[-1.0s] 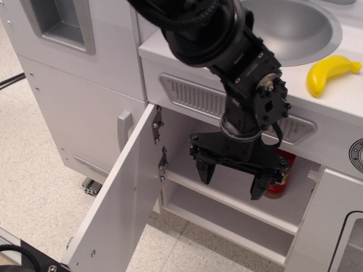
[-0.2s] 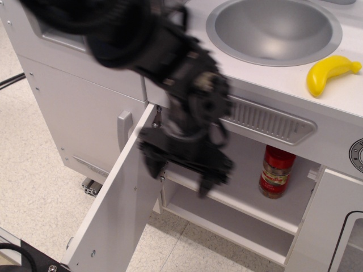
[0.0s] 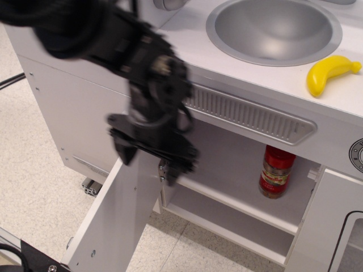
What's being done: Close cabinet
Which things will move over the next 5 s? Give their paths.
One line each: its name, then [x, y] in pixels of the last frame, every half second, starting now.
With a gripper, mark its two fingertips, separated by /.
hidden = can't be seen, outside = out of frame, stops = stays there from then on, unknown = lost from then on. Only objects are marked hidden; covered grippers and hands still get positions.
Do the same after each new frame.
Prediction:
white cabinet door with gray handle: [118, 212] [118, 212] [118, 212] [154, 217] [189, 212] [198, 208] [197, 209] [205, 203] [218, 195] [228, 179] [231, 172]
black robot gripper: [126, 165]/[171, 185] [89, 156]/[131, 175] [102, 174]/[142, 189] [138, 190]/[181, 205] [172, 196]/[219, 209] [164, 203]/[207, 221] [125, 212]/[161, 239] [148, 219]/[181, 243] [183, 219]/[214, 239] [208, 215]/[241, 235] [221, 212]/[255, 231]

